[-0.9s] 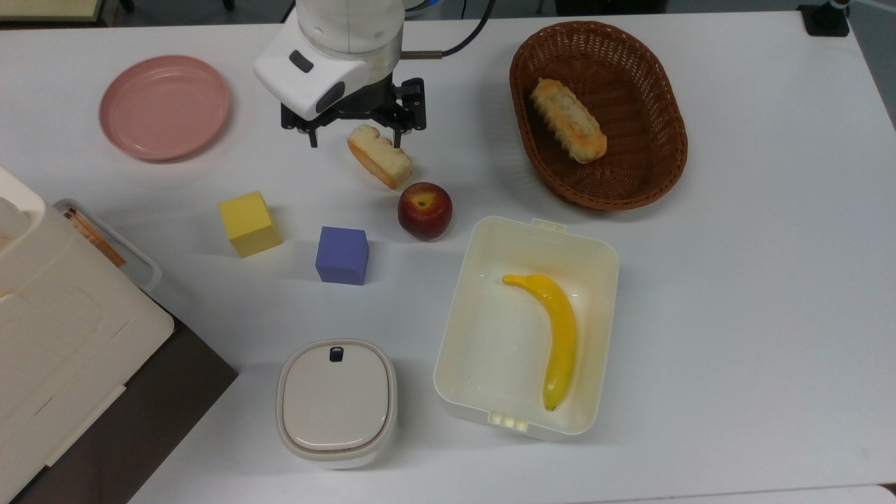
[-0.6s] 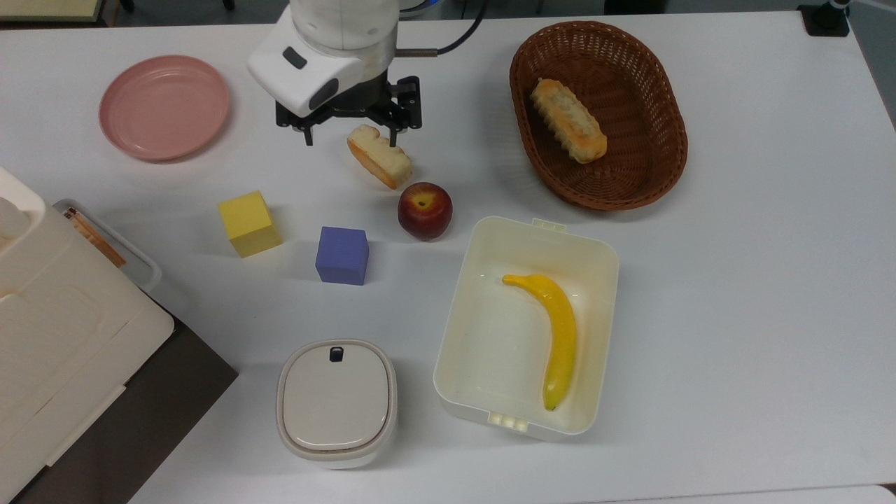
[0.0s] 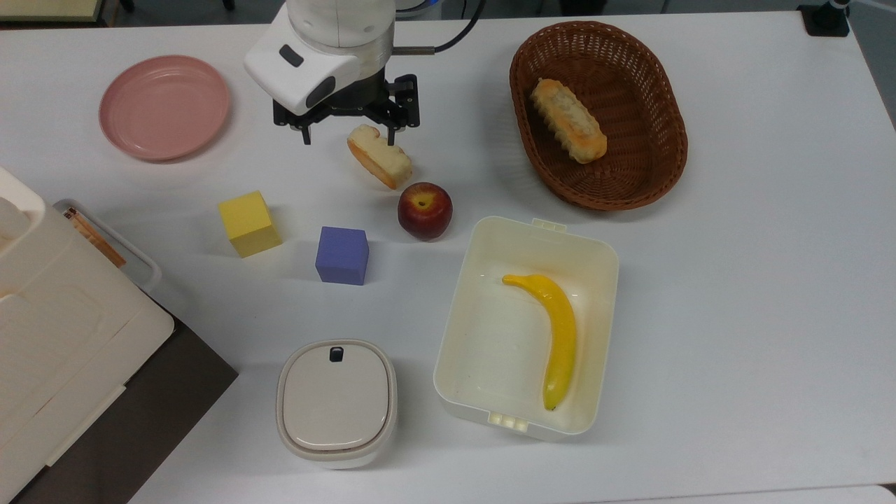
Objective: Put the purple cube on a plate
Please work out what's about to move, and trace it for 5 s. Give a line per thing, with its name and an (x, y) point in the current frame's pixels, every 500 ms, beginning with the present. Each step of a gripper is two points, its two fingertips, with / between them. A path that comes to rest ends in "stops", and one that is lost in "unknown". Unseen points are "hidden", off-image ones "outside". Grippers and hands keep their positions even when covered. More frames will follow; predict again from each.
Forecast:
purple cube: (342, 255) (342, 255) (342, 255) (342, 255) (342, 255) (342, 255) (342, 255) (342, 255) (344, 257) (308, 151) (211, 94)
robot gripper: (307, 143)/(391, 144) (308, 144)/(392, 144) (308, 144)/(392, 144) (310, 156)/(393, 155) (308, 178)/(388, 177) (305, 204)/(382, 204) (295, 227)/(370, 227) (301, 249)/(372, 249) (319, 255)/(369, 256) (281, 147)/(334, 148) (182, 91)/(234, 91)

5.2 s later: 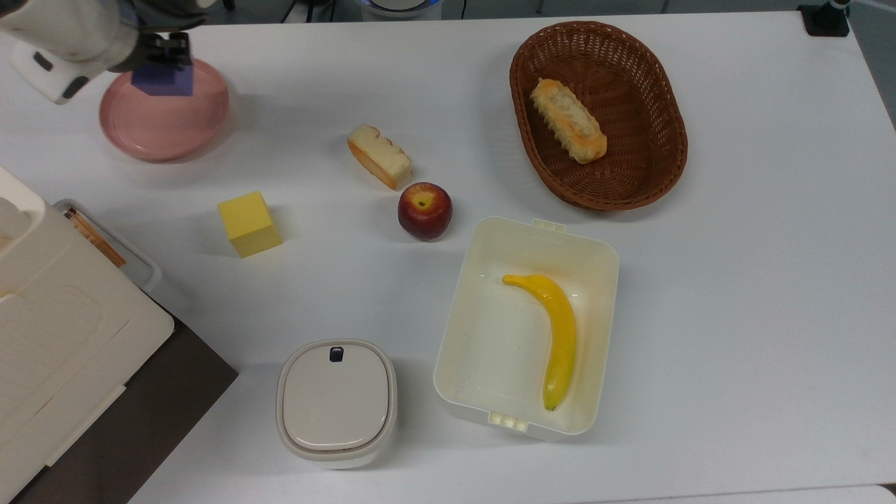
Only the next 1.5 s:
purple cube: (162, 70) (172, 88) (181, 88) (181, 88)
robot gripper: (133, 67)/(183, 67) (109, 80)/(177, 74) (113, 86)/(189, 80) (154, 101)/(234, 101)

